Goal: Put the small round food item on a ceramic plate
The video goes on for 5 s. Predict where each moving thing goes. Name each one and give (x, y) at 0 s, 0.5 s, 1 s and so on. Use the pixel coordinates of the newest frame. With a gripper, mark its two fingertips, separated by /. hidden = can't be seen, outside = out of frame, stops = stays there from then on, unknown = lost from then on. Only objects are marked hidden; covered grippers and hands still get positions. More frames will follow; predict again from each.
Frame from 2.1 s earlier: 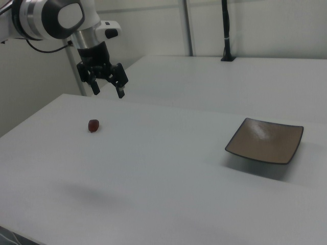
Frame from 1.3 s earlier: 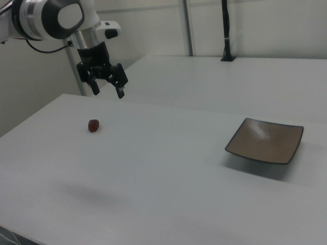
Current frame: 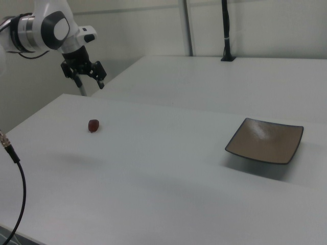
small round dark red fruit: (93, 126) (93, 126) (93, 126) (93, 126) (93, 126) (93, 126) (93, 125) (93, 108) (92, 90) (104, 85) (121, 83)
gripper: (102, 88)/(82, 86) (99, 88)/(80, 86) (97, 98)/(79, 96) (97, 110)/(80, 108) (97, 118)/(80, 115) (100, 122)/(84, 120) (99, 126)/(88, 125) (96, 121)/(91, 120) (96, 93)/(92, 93) (98, 72)/(93, 71) (107, 76)/(102, 75)

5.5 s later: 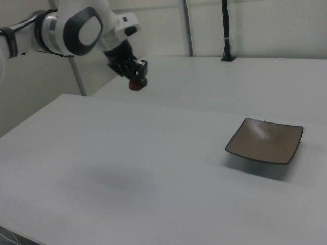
small round dark red fruit: (136, 82) (186, 95) (236, 107) (253, 121) (262, 137) (264, 141) stops
gripper: (144, 85)/(137, 84) (195, 98)/(188, 97) (244, 107)/(235, 107) (267, 124)/(259, 124) (269, 136)/(261, 135) (276, 139)/(252, 137) (258, 108)/(234, 108) (193, 83)/(168, 79) (137, 79)/(116, 72) (111, 88)/(89, 82) (121, 90)/(98, 85)

